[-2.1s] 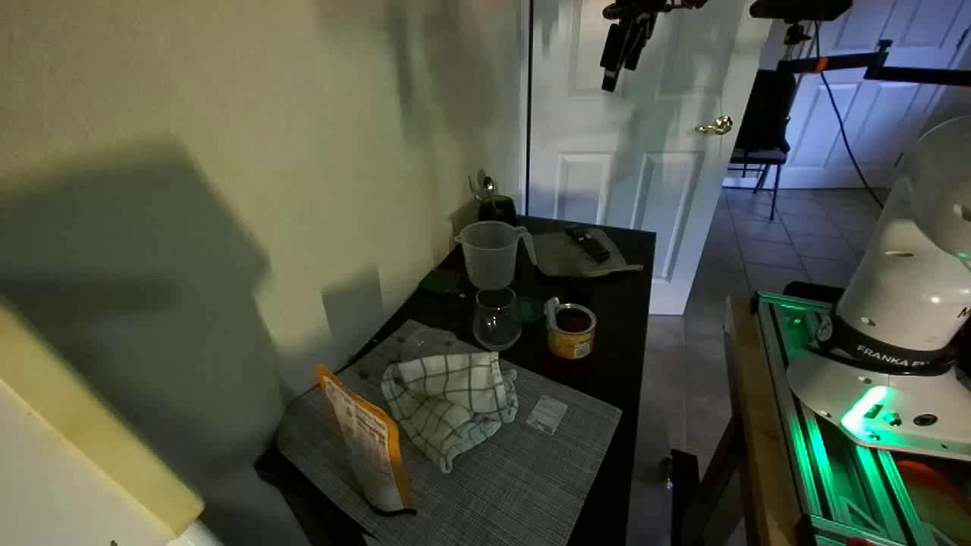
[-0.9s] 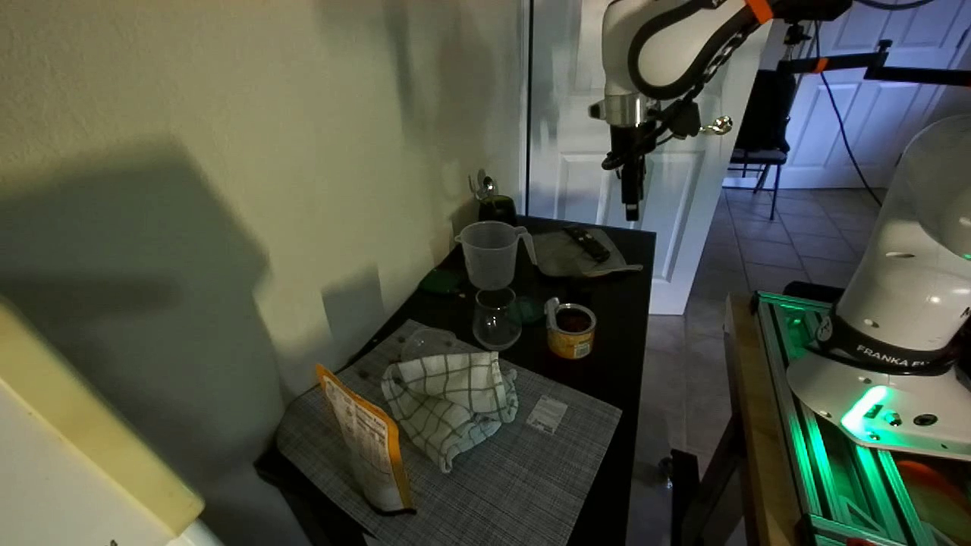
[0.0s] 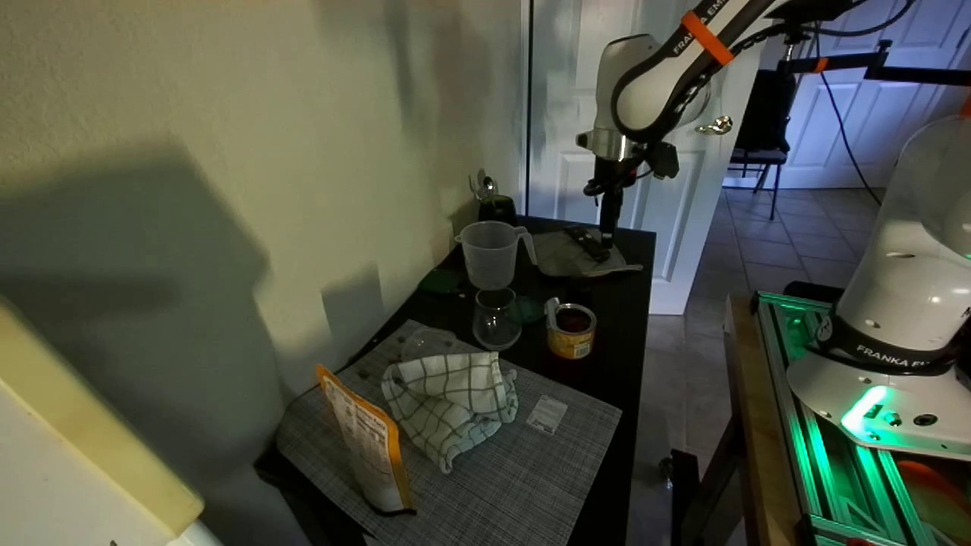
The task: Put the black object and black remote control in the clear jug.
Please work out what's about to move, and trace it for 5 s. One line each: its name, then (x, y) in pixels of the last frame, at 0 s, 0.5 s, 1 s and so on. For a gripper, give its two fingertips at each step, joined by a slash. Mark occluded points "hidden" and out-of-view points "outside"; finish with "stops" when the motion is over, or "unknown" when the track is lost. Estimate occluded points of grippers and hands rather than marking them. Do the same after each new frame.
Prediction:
round black object: (581, 288) (581, 288) (581, 288) (581, 288) (567, 241) (535, 169) (492, 132) (492, 141) (490, 216) (490, 273) (490, 273)
gripper: (611, 228)/(607, 247) (594, 255)/(592, 275) (588, 267)/(586, 289) (581, 281)/(581, 294) (566, 239)/(566, 249) (530, 162)/(529, 172) (489, 129)/(488, 135) (490, 139)/(488, 145) (491, 140)/(486, 148) (535, 153)/(528, 167) (607, 179)/(593, 189)

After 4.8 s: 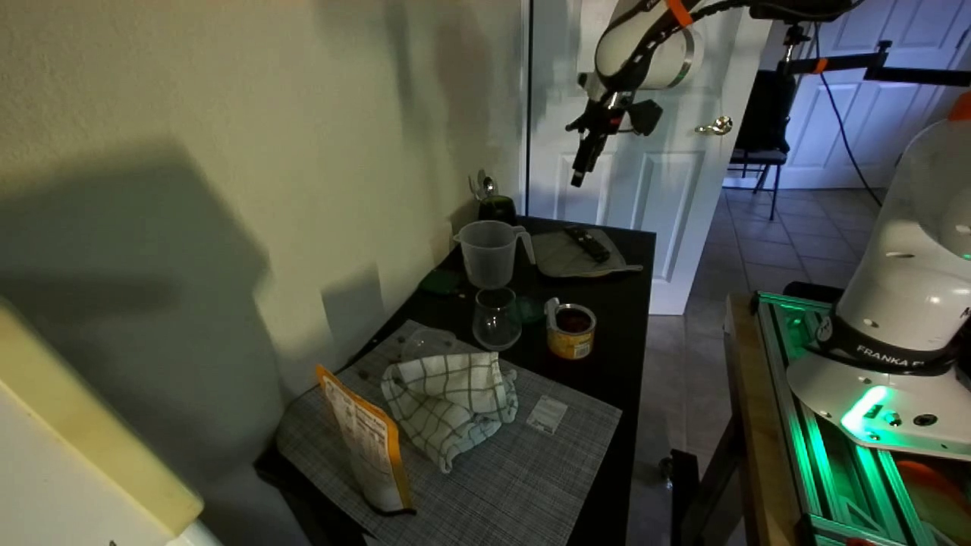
black remote control: (587, 243) (587, 243) (587, 243) (587, 243) (587, 243) (587, 243) (586, 243) (578, 238) (563, 207) (537, 173) (516, 180)
gripper: (587, 171)/(577, 185) (621, 183)/(602, 191) (610, 181)/(584, 187) (610, 205)/(580, 213) (614, 210)/(583, 220) (596, 217)/(566, 227) (586, 229)/(560, 237) (578, 230)/(563, 234) (561, 187)/(546, 191) (529, 150)/(514, 151) (499, 140)/(484, 141)

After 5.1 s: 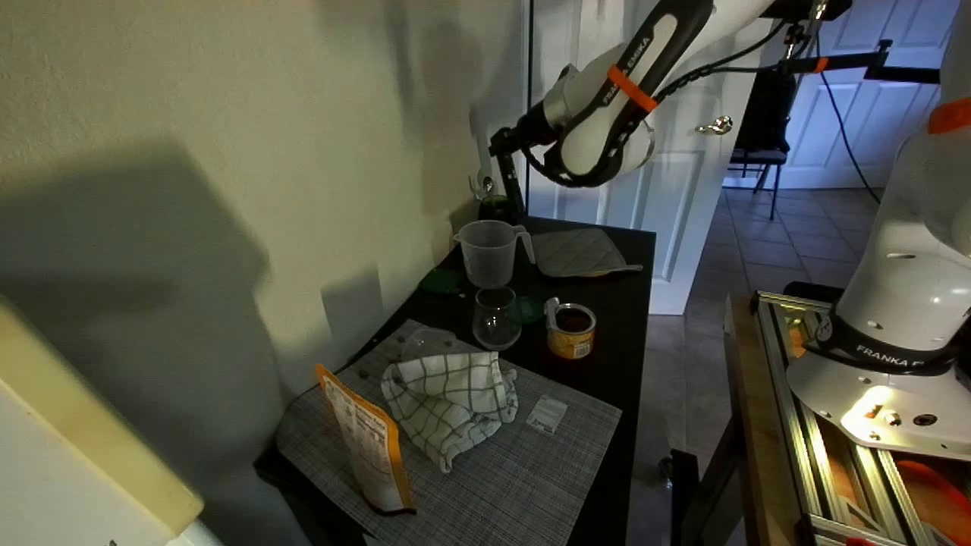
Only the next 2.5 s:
black remote control: (510, 182) (511, 208) (502, 210) (493, 221) (488, 238) (484, 249)
gripper: (505, 151)/(490, 153) (505, 178)/(491, 183) (494, 178)/(480, 183) (484, 194)/(470, 199) (491, 206)/(470, 215) (511, 183)/(485, 194)

